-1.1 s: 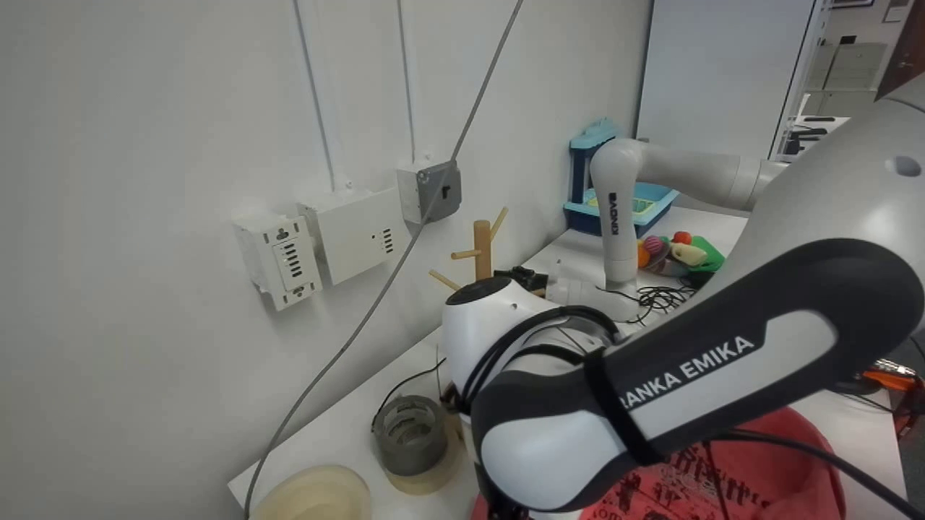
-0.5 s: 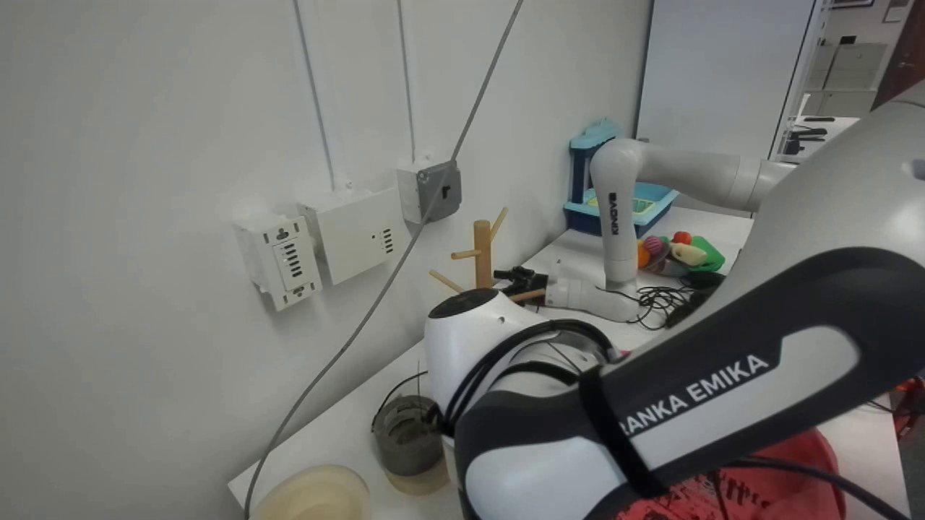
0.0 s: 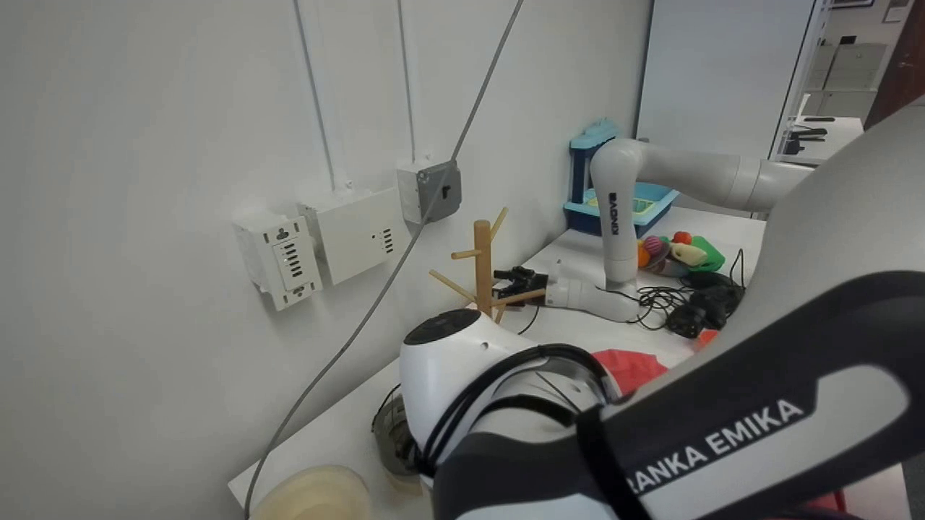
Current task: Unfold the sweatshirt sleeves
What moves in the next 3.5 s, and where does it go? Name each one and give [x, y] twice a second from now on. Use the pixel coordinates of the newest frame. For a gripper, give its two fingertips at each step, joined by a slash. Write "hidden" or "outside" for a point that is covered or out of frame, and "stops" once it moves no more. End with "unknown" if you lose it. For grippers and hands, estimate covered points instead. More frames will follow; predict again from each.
gripper: outside outside outside [598, 493]/outside [680, 426]/[671, 495] [752, 402]/[733, 456] [812, 414]/[806, 478] [827, 404]/[834, 476]

